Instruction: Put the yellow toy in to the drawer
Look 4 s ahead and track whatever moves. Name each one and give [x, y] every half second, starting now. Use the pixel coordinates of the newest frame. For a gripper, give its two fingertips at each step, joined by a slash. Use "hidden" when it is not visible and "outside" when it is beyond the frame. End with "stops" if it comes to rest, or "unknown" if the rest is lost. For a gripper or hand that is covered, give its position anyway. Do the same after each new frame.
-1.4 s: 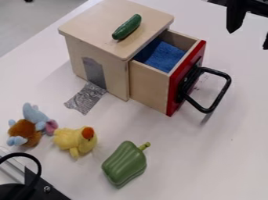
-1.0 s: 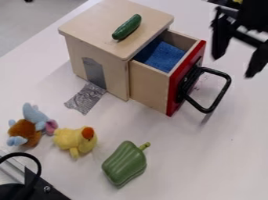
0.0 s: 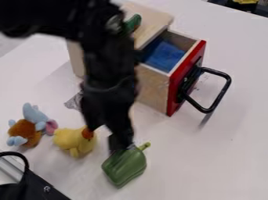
yellow plush duck: [76, 141] [76, 141] [76, 140] [82, 127] [105, 74] [131, 33] [153, 22] [158, 53] [159, 60]
black robot gripper: [91, 130]/[115, 154] [60, 130]/[82, 154] [59, 124]/[81, 144] [86, 123]/[102, 137] [109, 70]/[127, 83] [134, 31]/[152, 43] [152, 23]/[172, 33] [151, 22]/[181, 33] [164, 2]/[196, 15]

